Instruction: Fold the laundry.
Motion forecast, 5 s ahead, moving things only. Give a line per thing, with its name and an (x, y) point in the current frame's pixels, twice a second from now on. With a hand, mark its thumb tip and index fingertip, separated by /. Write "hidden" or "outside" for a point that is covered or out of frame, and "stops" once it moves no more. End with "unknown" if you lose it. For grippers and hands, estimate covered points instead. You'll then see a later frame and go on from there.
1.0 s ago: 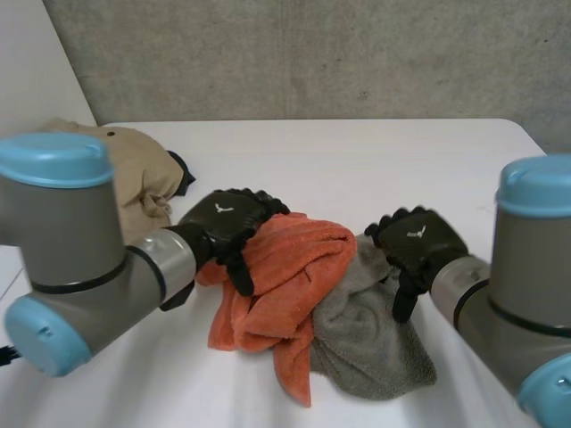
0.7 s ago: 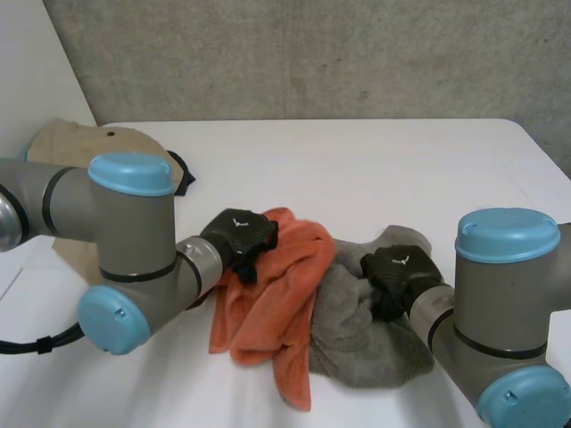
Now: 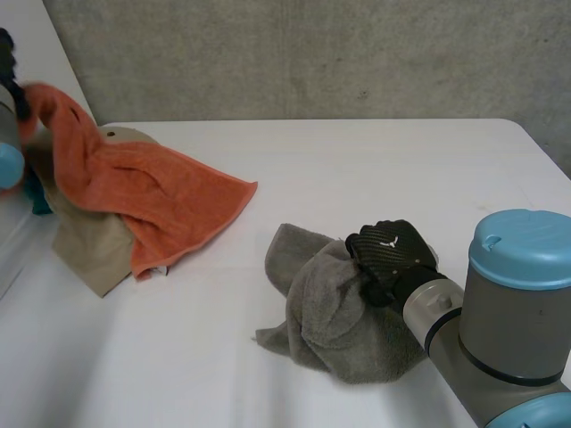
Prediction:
gray towel: (349, 304) (348, 290) (346, 256) (318, 210) (319, 255) (319, 255) (302, 245) (332, 181) (317, 232) (299, 231) (326, 239)
left black robot hand: (24, 116)/(11, 43) (145, 192)/(151, 127) (219, 204)/(225, 168) (212, 205)/(220, 172) (202, 318)/(227, 250) (261, 249)/(304, 200) (262, 196)/(287, 168) (221, 196)/(241, 160) (227, 244)/(250, 201) (227, 214)/(250, 174) (210, 216)/(225, 188)
right black robot hand: (371, 300)/(352, 254) (380, 274)/(358, 228) (393, 217)/(364, 173) (390, 202)/(360, 168) (418, 272)/(391, 195) (401, 310)/(376, 236) (393, 259)/(380, 228) (408, 110)/(395, 80) (451, 209)/(440, 144) (404, 252)/(400, 229) (485, 204)/(470, 181)

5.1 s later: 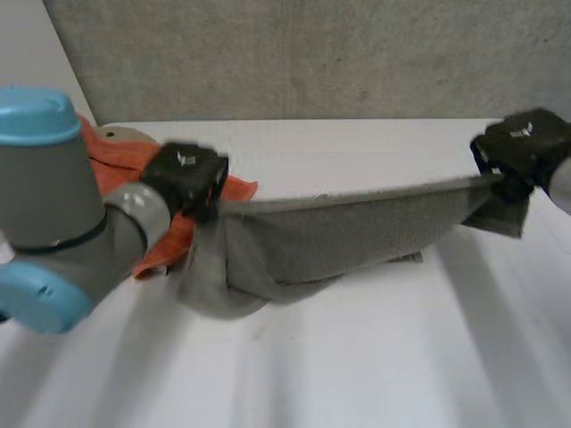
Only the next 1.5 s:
gray towel: (332, 241) (359, 169) (356, 168) (331, 214)
left black robot hand: (207, 217)/(219, 191) (189, 178)/(200, 147) (178, 201)/(194, 166) (174, 266)/(196, 228)
right black robot hand: (501, 194)/(484, 171) (512, 135)/(494, 105) (504, 155)/(487, 125) (486, 229)/(469, 203)

